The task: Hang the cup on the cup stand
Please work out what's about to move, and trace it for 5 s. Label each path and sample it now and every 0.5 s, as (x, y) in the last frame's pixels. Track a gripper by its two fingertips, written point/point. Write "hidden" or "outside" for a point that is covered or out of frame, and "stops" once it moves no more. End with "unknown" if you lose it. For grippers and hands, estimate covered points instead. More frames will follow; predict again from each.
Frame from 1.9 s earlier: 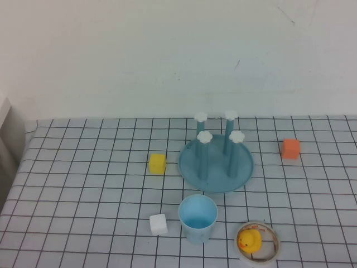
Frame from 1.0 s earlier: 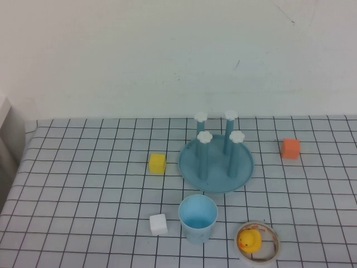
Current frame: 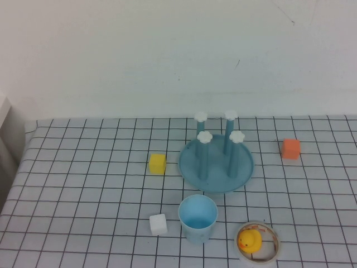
light blue cup: (198, 219) (198, 219) (198, 219) (198, 219) (198, 219) (198, 219) (198, 219) (202, 220) (208, 224) (188, 198) (163, 165)
robot's right gripper: outside outside outside outside (272, 181)/(272, 180) (198, 202)/(202, 195) (202, 198)/(217, 184) (208, 217)/(222, 204) (217, 220)/(218, 219) (204, 145)/(204, 145) (168, 121)/(169, 120)

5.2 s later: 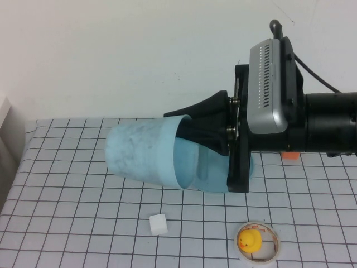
light blue cup: (152, 152) (144, 159) (123, 160) (105, 166) (87, 172) (73, 168) (69, 123) (121, 80) (154, 84) (187, 88) (200, 94)
robot's left gripper: outside outside (59, 191)/(28, 150) (90, 187)/(63, 141) (80, 176)/(60, 139) (75, 171)/(65, 141) (45, 104)/(67, 103) (133, 48)/(170, 73) (174, 67)/(200, 81) (190, 74)/(212, 87) (191, 90)/(212, 103)
robot's right gripper: (165, 125)/(165, 123) (154, 135)/(154, 134) (136, 129)/(136, 128) (98, 128)/(99, 127) (87, 140)/(87, 138) (92, 169)/(96, 146) (151, 227)/(150, 192) (289, 259)/(289, 258) outside outside outside

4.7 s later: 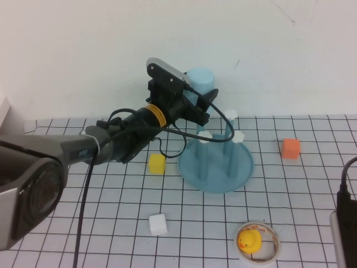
light blue cup: (200, 90) (200, 97) (201, 104) (201, 108) (202, 108) (204, 99) (203, 102) (201, 113) (199, 124) (197, 131) (197, 131)
robot's left gripper: (193, 77)/(216, 90) (193, 93)/(214, 104) (195, 95)/(216, 107) (196, 99)/(217, 113) (193, 96)/(216, 107) (197, 88)/(220, 98) (197, 88)/(222, 98) (195, 93)/(221, 101) (175, 60)/(175, 60) outside outside

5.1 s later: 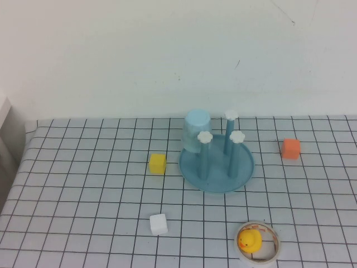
robot's left gripper: outside outside (13, 257)/(13, 257) outside outside outside stops

